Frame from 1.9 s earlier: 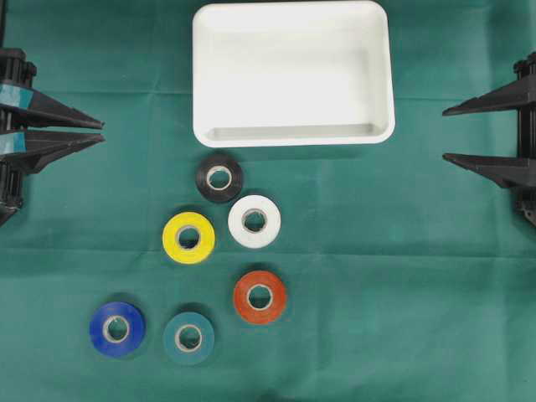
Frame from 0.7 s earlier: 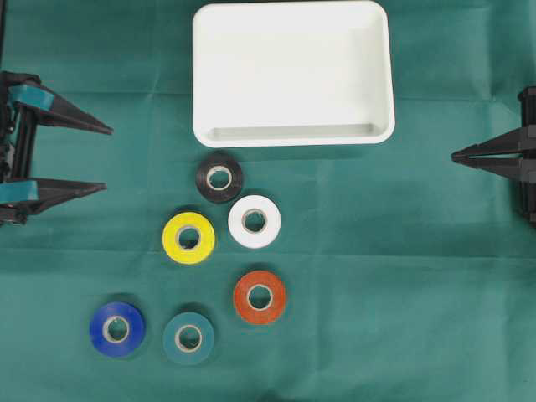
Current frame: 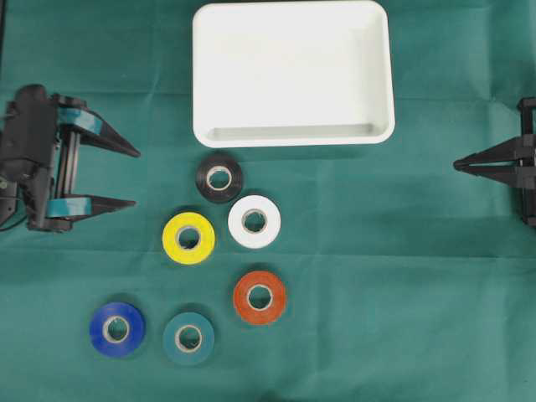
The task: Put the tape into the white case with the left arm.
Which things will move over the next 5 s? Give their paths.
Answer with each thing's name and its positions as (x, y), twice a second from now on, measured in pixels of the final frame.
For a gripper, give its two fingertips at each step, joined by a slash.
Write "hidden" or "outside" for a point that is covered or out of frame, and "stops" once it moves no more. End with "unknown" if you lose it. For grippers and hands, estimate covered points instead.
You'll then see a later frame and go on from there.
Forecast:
yellow tape roll: (188, 238) (188, 238) (188, 238) (188, 238) (188, 238) (188, 238) (184, 239) (177, 248) (197, 222) (220, 171) (229, 97)
robot's left gripper: (138, 149)/(131, 211) (149, 155)/(143, 215) (159, 160)/(153, 220) (182, 183)/(173, 240) (192, 191)/(184, 245) (195, 197)/(189, 243) (192, 213)/(190, 227) (185, 224)/(181, 238) (200, 206)/(198, 221) (223, 144)/(225, 159) (234, 68)/(237, 82)

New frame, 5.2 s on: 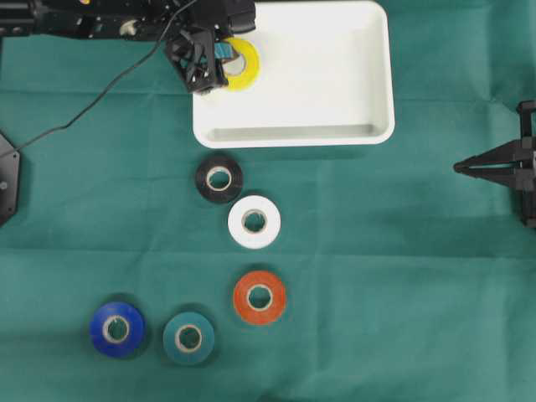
yellow tape roll: (233, 64) (230, 49) (235, 49) stops
robot's left gripper: (234, 40)/(237, 54) (229, 21)/(232, 35) (223, 3)/(236, 55) (211, 24)/(221, 80) (177, 86)/(181, 143) (136, 132)/(132, 192) (126, 136)/(121, 195) (116, 187)/(95, 245) (100, 207)/(72, 263) (112, 235)/(79, 288) (136, 275)/(102, 322)

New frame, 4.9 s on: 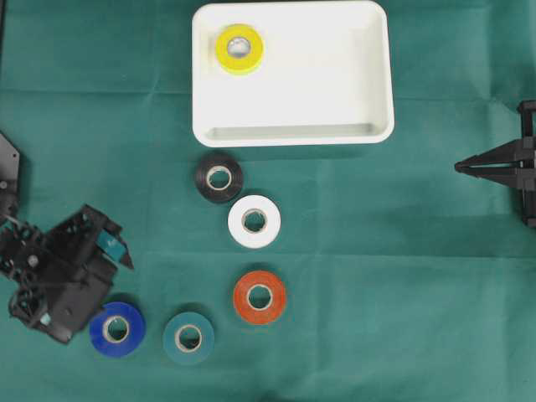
blue tape roll: (117, 329) (117, 329) (117, 329) (135, 301) (152, 272) (170, 243) (192, 192) (215, 140) (233, 98) (236, 97) (239, 97)
robot's left gripper: (132, 263)/(96, 313) (148, 287)/(115, 332) (149, 289)/(120, 328) (140, 304)/(132, 315) (145, 310)/(136, 322) (181, 223)/(177, 237) (214, 121)/(213, 136) (232, 74)/(233, 88) (234, 68)/(236, 87) (224, 53)/(228, 106) (190, 91)/(188, 150)

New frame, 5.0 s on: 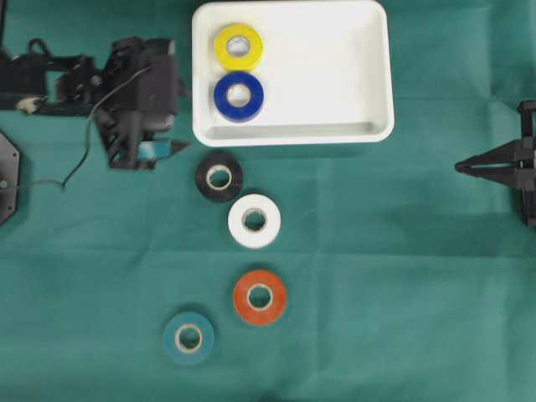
black tape roll: (219, 178) (219, 178) (219, 178) (219, 178) (219, 178) (219, 178) (219, 178) (218, 180) (218, 182) (213, 185) (195, 190)
robot's left gripper: (190, 91)/(189, 149) (150, 140)/(143, 199) (116, 154)/(105, 214) (102, 156)/(89, 216) (115, 158)/(104, 218) (162, 167)/(151, 225) (208, 178)/(198, 233) (222, 175)/(211, 227) (223, 178)/(213, 224) (217, 194)/(214, 207) (197, 201)/(193, 215)

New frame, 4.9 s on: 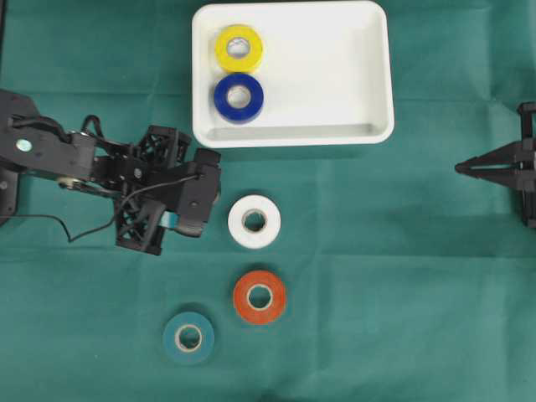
black tape roll: (196, 189) (193, 192) hidden hidden (287, 38) (291, 35) (289, 47) stops
robot's left gripper: (199, 199)/(195, 213) (200, 199)/(196, 213) (233, 139)/(231, 152) (271, 74)/(270, 88) (288, 45)/(287, 58) (292, 41)/(292, 55) (288, 24)/(285, 77) (244, 41)/(241, 97) (194, 82)/(191, 139) (149, 117)/(145, 174) (126, 132)/(119, 189)

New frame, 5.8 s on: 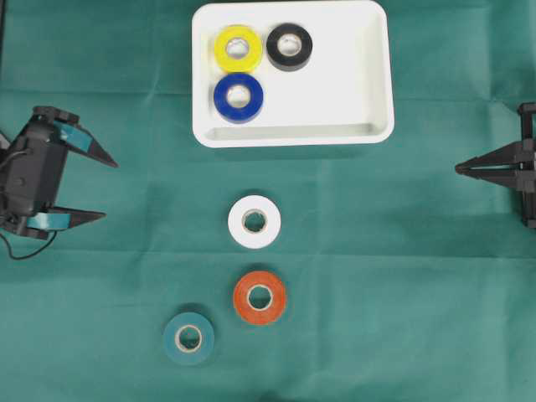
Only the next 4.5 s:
robot's left gripper: (116, 162)/(101, 219) (113, 161)/(98, 218) (132, 187)/(112, 242) (169, 242)/(140, 293) (197, 283)/(166, 332) (212, 295)/(181, 343) (216, 293)/(189, 337) (207, 309)/(200, 321) (196, 320)/(188, 333) (219, 258)/(213, 271)

